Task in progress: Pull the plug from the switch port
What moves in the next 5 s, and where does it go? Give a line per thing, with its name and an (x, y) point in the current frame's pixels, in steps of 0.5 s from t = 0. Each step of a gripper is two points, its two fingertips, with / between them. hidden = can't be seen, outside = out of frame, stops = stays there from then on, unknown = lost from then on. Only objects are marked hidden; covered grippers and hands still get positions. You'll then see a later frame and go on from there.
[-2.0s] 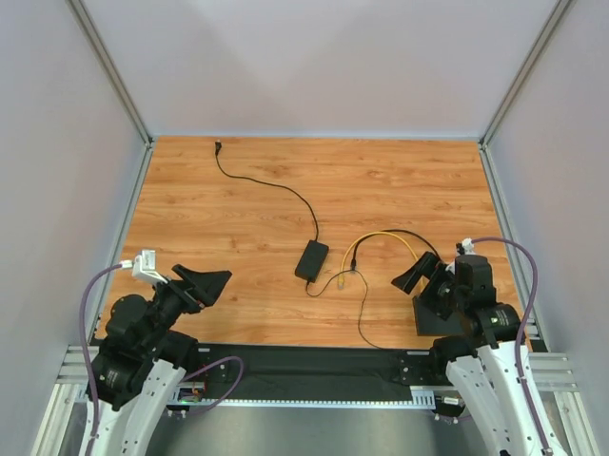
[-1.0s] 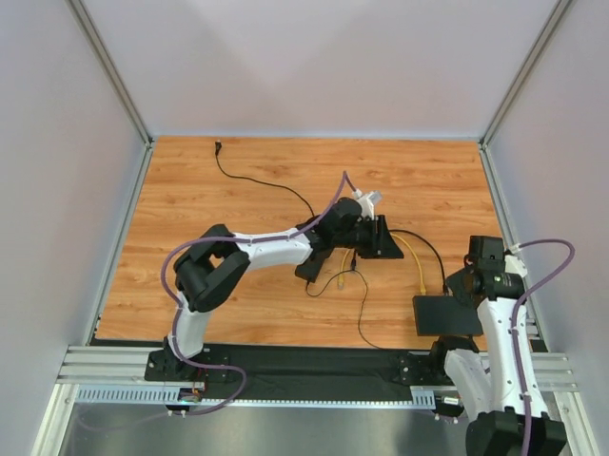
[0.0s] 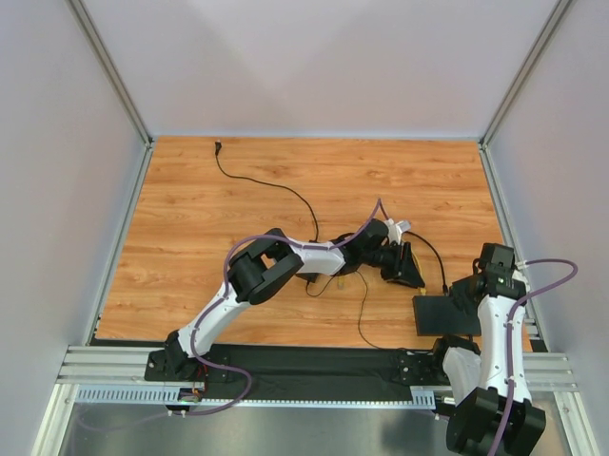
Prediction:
yellow ethernet cable: (382, 253) (382, 253) (382, 253) (383, 253) (383, 253) (383, 253) (382, 249) (381, 244) (384, 211) (324, 158) (199, 202)
robot's left gripper: (418, 286)/(424, 285) (418, 292)/(425, 291) (420, 293)/(424, 293) (422, 292)/(423, 292) (411, 293)/(411, 293) (411, 286)/(423, 285) (419, 279)/(429, 277) (417, 263)/(417, 263) (415, 238)/(415, 238) (360, 178)/(360, 178) (237, 221)/(237, 221)
robot's right gripper: (453, 296)/(455, 299) (451, 299)/(453, 302) (452, 299)/(453, 301) (448, 300)/(449, 301) (431, 291)/(442, 304) (441, 283)/(454, 298) (438, 284)/(450, 298) (441, 286)/(451, 298) (439, 285)/(449, 297) (434, 282)/(444, 293) (427, 276)/(438, 286)

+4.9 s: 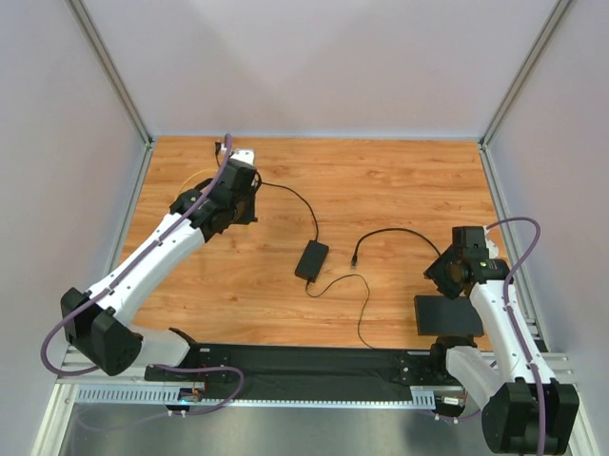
yellow ethernet cable: (199, 197) (199, 237) (202, 244) stops
black ethernet cable: (403, 248) (403, 248) (403, 248) (403, 248) (403, 248) (403, 248) (403, 248) (403, 248) (403, 248) (401, 249) (391, 247)
black network switch: (448, 315) (448, 315) (448, 315) (448, 315) (448, 315) (448, 315) (448, 315) (448, 315) (448, 315) (446, 316) (436, 312)
robot's left gripper: (248, 212)/(248, 212) (231, 240)/(231, 240) (227, 245)/(249, 239) (245, 232)/(274, 227) (337, 284)/(362, 296) (376, 303)/(399, 312) (400, 306)/(420, 309) (405, 309)/(420, 311) (410, 307)/(426, 310) (411, 307)/(426, 310) (402, 301)/(412, 302)
robot's right gripper: (428, 277)/(439, 287) (423, 269)/(435, 279) (420, 271)/(432, 280) (429, 271)/(440, 282) (467, 278)/(476, 299) (465, 288)/(473, 319) (477, 287)/(483, 308) (485, 305)/(486, 312) (483, 305)/(484, 311) (477, 297)/(479, 303) (465, 288)/(467, 294)

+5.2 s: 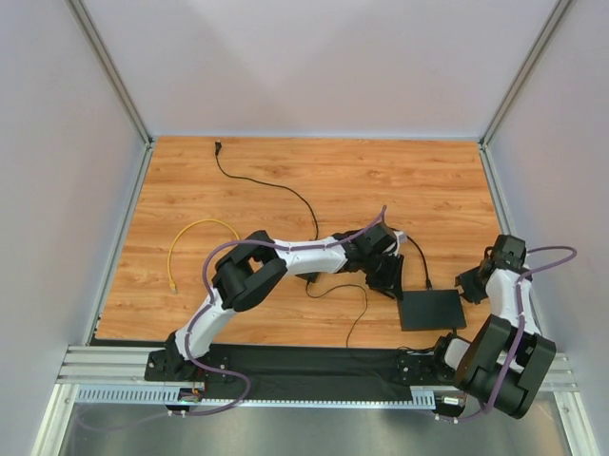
black ethernet cable: (385, 246) (385, 246) (385, 246) (385, 246) (385, 246) (385, 246) (385, 246) (385, 246) (383, 246) (380, 242) (373, 234)
robot's left gripper: (394, 296)/(401, 297) (412, 265)/(423, 268) (407, 283)/(414, 283) (415, 284)/(422, 282) (424, 286)/(429, 284) (426, 287)/(430, 286) (430, 289)/(430, 289) (429, 288)/(429, 288) (427, 287)/(427, 287) (424, 284)/(424, 284) (417, 265)/(417, 265)
robot's right gripper: (459, 286)/(462, 293) (451, 278)/(462, 292) (445, 288)/(452, 298) (453, 295)/(458, 303) (454, 294)/(459, 302) (454, 295)/(459, 301) (454, 295)/(458, 301) (444, 287)/(457, 303) (438, 286)/(454, 302) stops

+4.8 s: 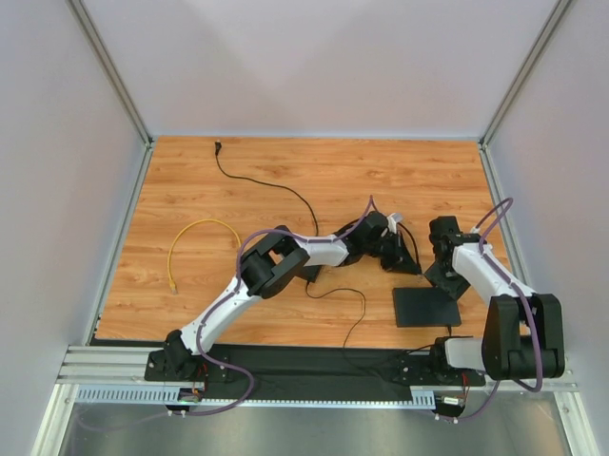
black ethernet cable: (377, 237) (369, 229) (340, 198) (243, 207) (204, 227) stops
black network switch: (426, 307) (426, 307) (426, 307) (426, 307) (426, 307) (426, 307) (426, 307) (426, 307) (426, 307) (425, 301) (419, 288)
robot's left gripper: (419, 272)/(419, 272) (411, 264)/(411, 264) (370, 222)/(370, 222) (249, 237)/(249, 237) (247, 260)/(247, 260) (224, 253)/(247, 252) (298, 270)/(313, 273) (360, 301)/(373, 305) (387, 303)/(399, 307) (391, 295)/(404, 297) (385, 273)/(397, 273)
robot's right gripper: (438, 286)/(453, 298) (438, 285)/(453, 297) (438, 284)/(453, 295) (434, 280)/(450, 292) (430, 275)/(446, 288) (430, 275)/(445, 288) (431, 277)/(446, 290) (441, 288)/(456, 310) (431, 291)/(444, 312) (423, 281)/(436, 299) (413, 259)/(423, 276)

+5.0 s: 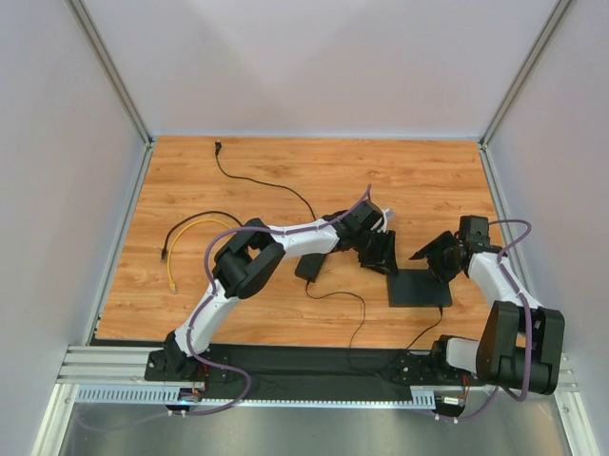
robot's left gripper: (385, 273)/(397, 273) (371, 277)/(384, 278) (376, 298)/(389, 301) (386, 288)/(399, 291) (386, 281)/(399, 282) (385, 269)/(397, 270) (363, 254)/(380, 257) (395, 289)/(407, 294) (402, 310)/(414, 315) (394, 279)/(405, 285) (402, 274)/(412, 277)
robot's right gripper: (413, 259)/(423, 276) (431, 261)/(444, 279) (455, 274)/(465, 294) (454, 267)/(466, 287) (442, 275)/(453, 293) (434, 277)/(443, 295) (433, 276)/(442, 294) (436, 269)/(449, 288) (447, 258)/(461, 274) (433, 284)/(448, 297) (427, 310)/(434, 316)

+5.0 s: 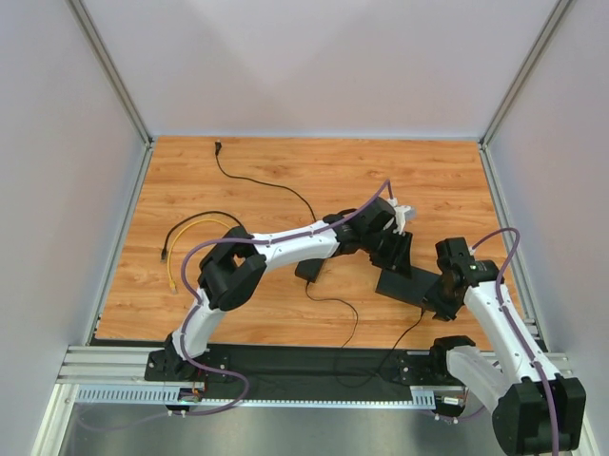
robot's left gripper: (401, 273)/(411, 276) (399, 283)/(408, 285) (398, 286)/(407, 288) (398, 287)/(407, 288) (398, 287)/(407, 289) (399, 288)/(407, 289) (398, 287)/(406, 289) (373, 303)/(387, 304) (389, 295)/(402, 287) (388, 294)/(397, 281) (388, 295)/(395, 284)
robot's right gripper: (427, 310)/(434, 315) (424, 308)/(429, 312) (423, 310)/(428, 314) (422, 310)/(424, 313) (421, 311)/(423, 313) (418, 312)/(419, 314) stops

